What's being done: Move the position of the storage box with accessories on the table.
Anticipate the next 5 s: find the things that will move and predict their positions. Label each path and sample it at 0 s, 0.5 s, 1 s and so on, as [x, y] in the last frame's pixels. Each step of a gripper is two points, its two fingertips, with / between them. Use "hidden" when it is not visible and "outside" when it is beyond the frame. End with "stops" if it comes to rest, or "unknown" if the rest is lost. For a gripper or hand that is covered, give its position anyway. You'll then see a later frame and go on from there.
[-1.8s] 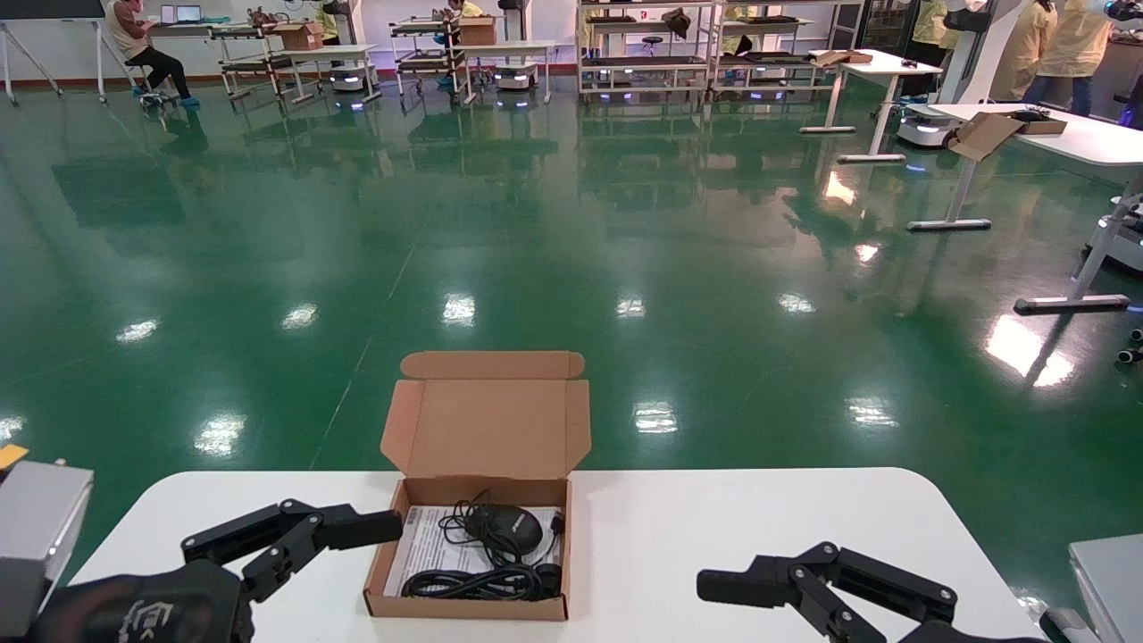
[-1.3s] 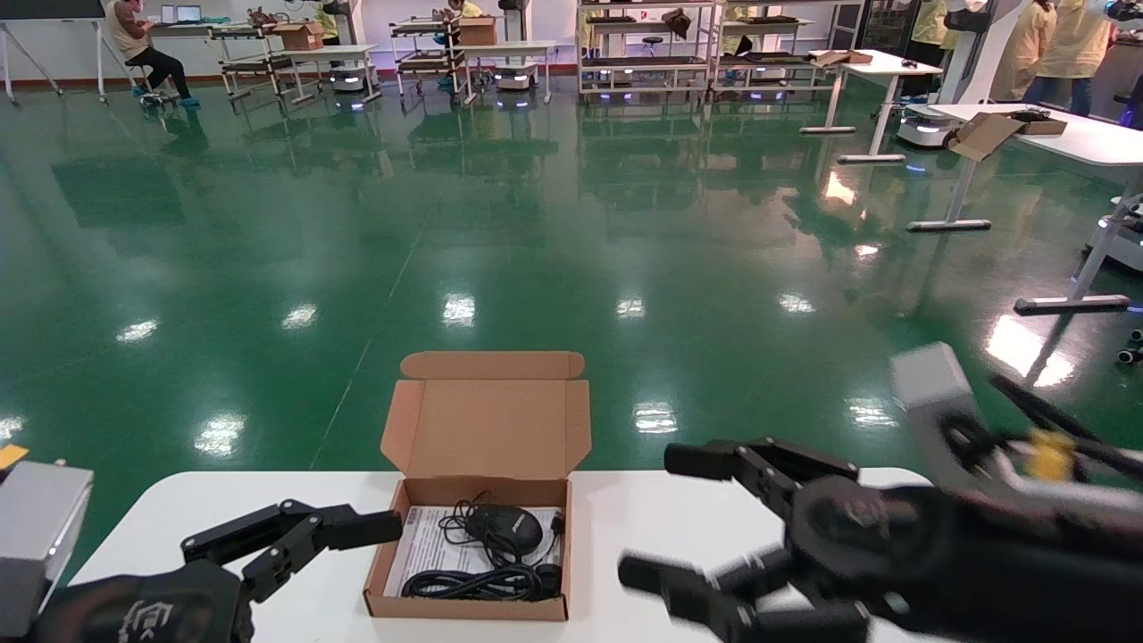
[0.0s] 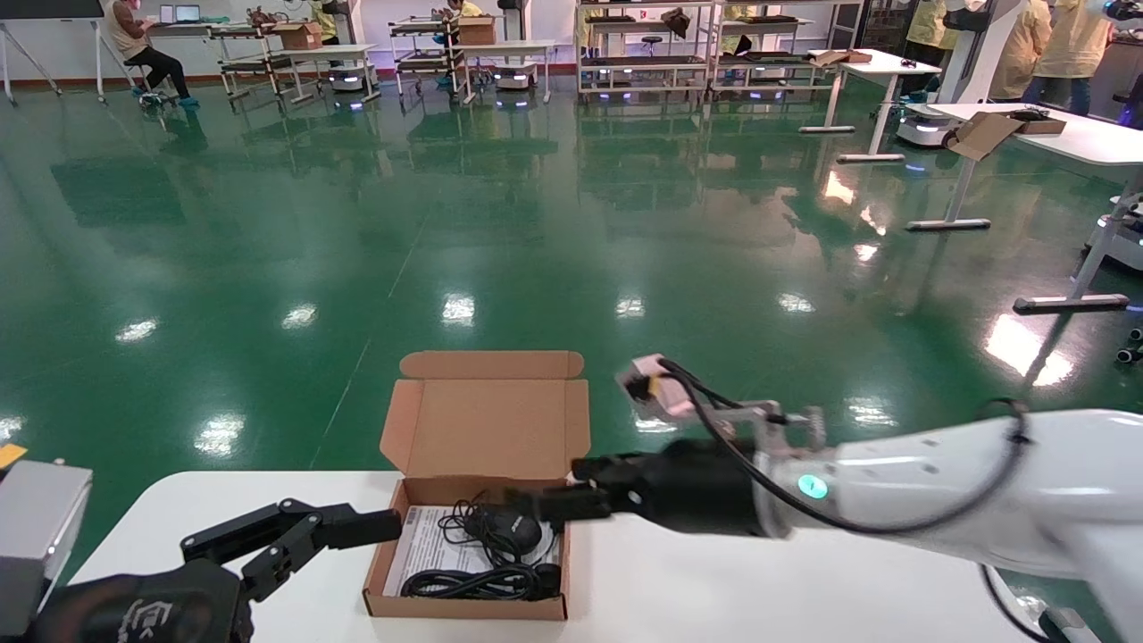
open cardboard box with accessories: [479, 486] [479, 486] [479, 486] [479, 486] [479, 486] [479, 486] [479, 486] [476, 488] [463, 497] [450, 506] [508, 487]
robot's right gripper: [538, 493]/[589, 467] [505, 516]/[562, 499] [532, 561]/[589, 547] [533, 573]/[590, 561] [534, 560]/[591, 548] [535, 569]/[592, 557] [529, 577]/[584, 565] [541, 571]/[583, 562] [557, 580]/[575, 576] [568, 580]/[572, 579] [584, 510]/[587, 510]

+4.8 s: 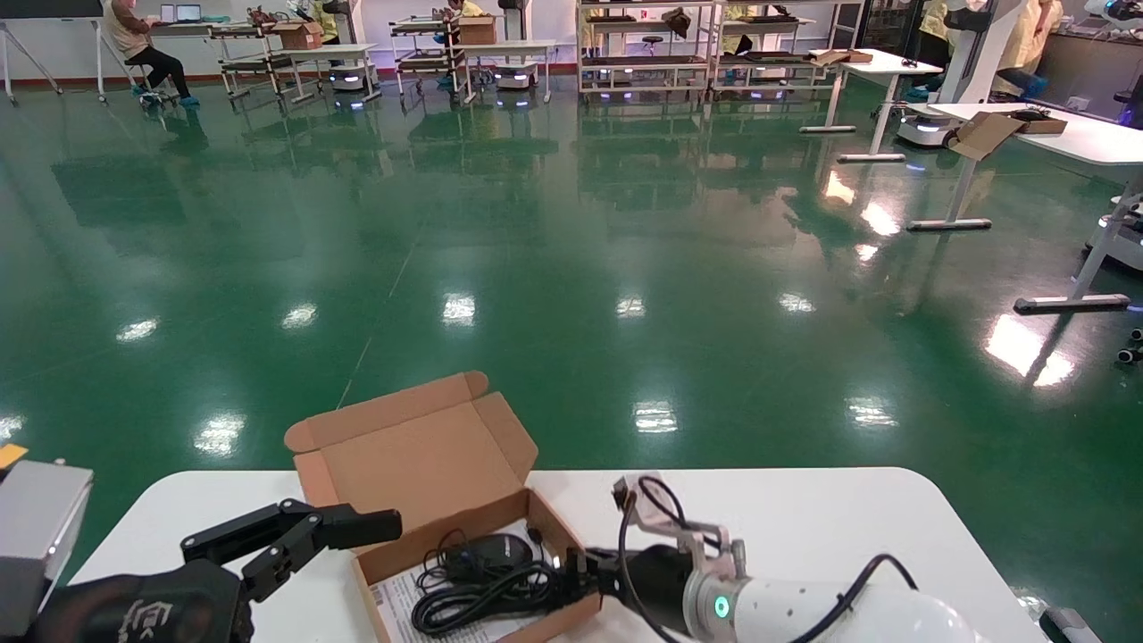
open cardboard box with accessories: [443, 520] [604, 439] [766, 357] [879, 424] [885, 467] [867, 474] [870, 480] [871, 486] stops
robot's right gripper: [570, 549]/[573, 548] [648, 441]/[651, 441] [840, 399]/[843, 399] [993, 482]/[997, 482] [992, 528]/[996, 528] [988, 535]/[992, 534] [995, 536]/[999, 536] [1001, 545]/[1004, 544] [992, 548]/[1004, 546] [980, 510]/[1018, 503] [904, 410]/[963, 407]

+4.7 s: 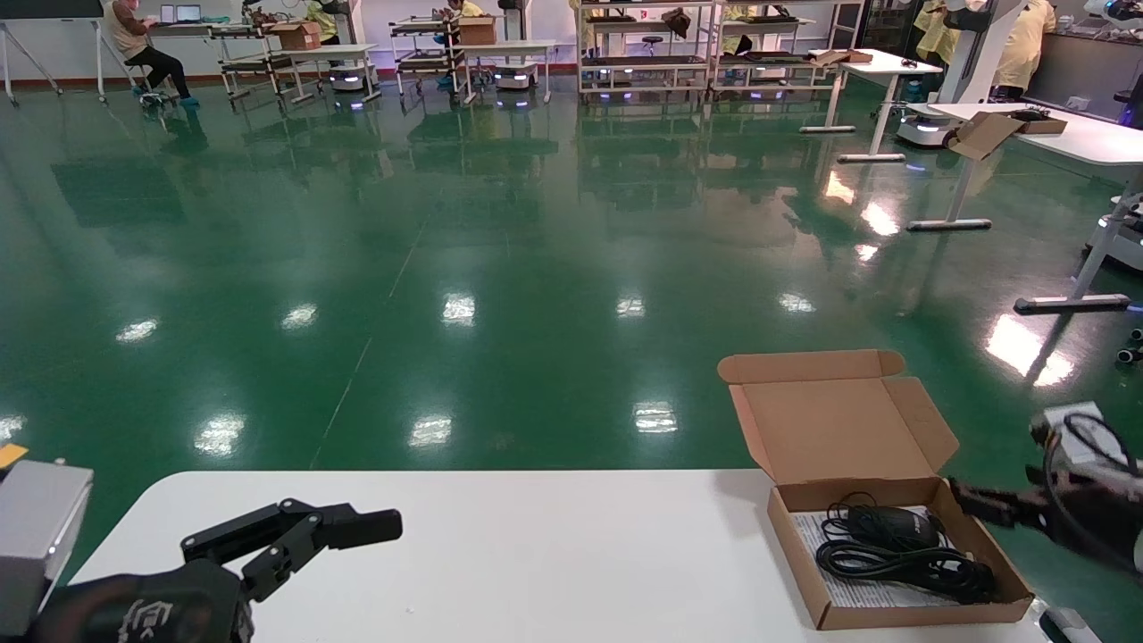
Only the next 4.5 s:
robot's right gripper: [957, 478]/[1006, 470] [877, 373]/[936, 374] [841, 368]/[897, 371] [763, 389]/[810, 382] [716, 428]/[754, 398] [700, 560]/[723, 470] outside outside outside outside/[719, 641]

